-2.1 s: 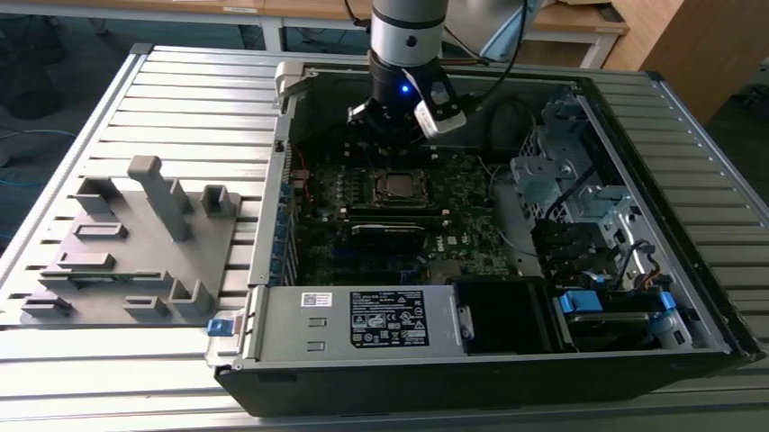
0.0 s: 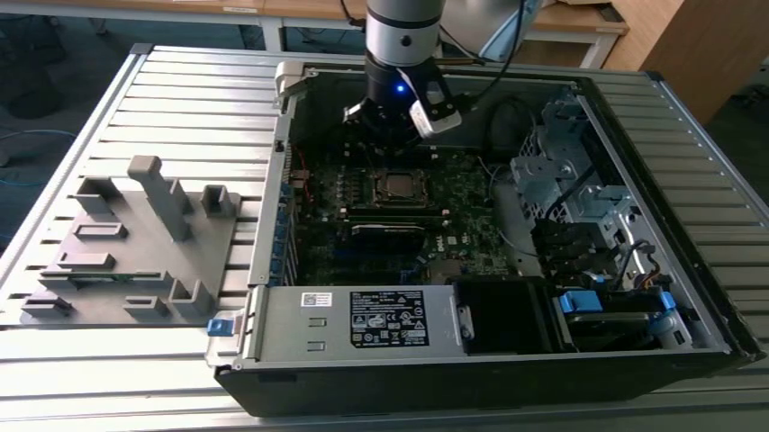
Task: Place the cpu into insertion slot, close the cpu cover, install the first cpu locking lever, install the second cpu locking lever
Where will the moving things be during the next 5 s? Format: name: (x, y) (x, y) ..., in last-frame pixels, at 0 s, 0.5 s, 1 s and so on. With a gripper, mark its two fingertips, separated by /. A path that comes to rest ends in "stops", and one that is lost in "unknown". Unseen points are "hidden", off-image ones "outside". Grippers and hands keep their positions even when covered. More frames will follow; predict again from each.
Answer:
gripper: (388, 164)/(388, 164) (387, 164)/(387, 164) (386, 164)/(385, 164) (384, 164)/(384, 164) (384, 161)/(384, 161) (384, 159)/(384, 159) (384, 159)/(384, 159) (383, 159)/(383, 159) (377, 159)/(377, 159) (372, 159)/(371, 159) (366, 159)/(366, 159)

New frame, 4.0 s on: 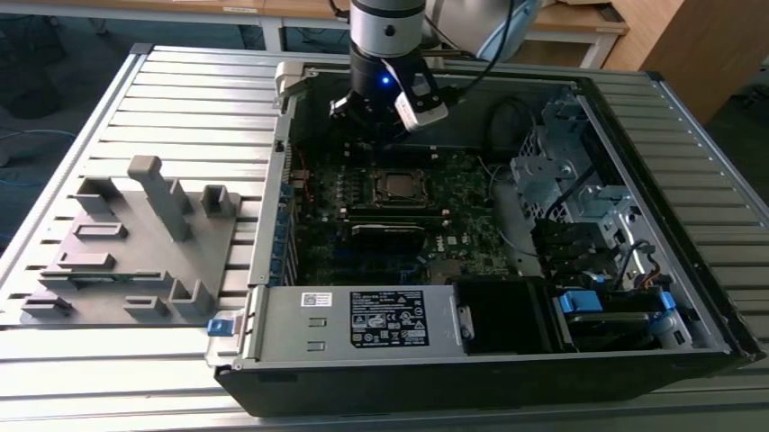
gripper: (377, 159)/(377, 159) (372, 159)/(371, 159) (366, 159)/(366, 159) (365, 157)/(365, 157) (364, 154)/(364, 154) (357, 153)/(357, 153) (353, 152)/(353, 152) (351, 147)/(351, 147) (351, 139)/(351, 139) stops

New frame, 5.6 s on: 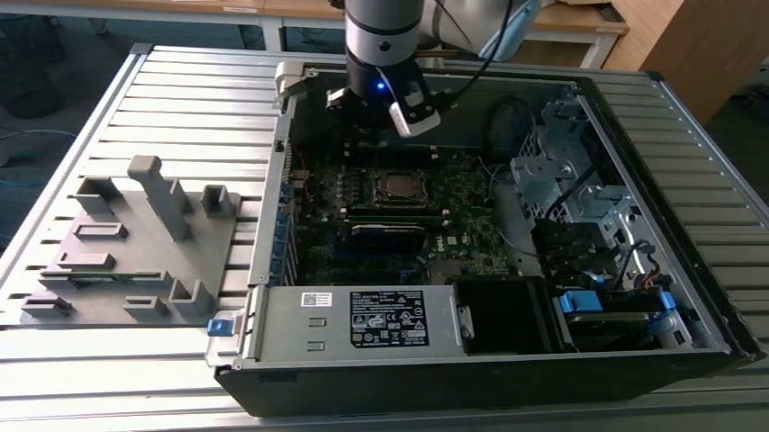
metal cpu locking lever: (379, 152) (387, 156) stops
gripper: (372, 140)/(372, 140) (387, 140)/(387, 140) (389, 140)/(389, 140) (389, 141)/(389, 141) (389, 141)/(389, 141) (389, 142)/(389, 142) (389, 142)/(389, 142) stops

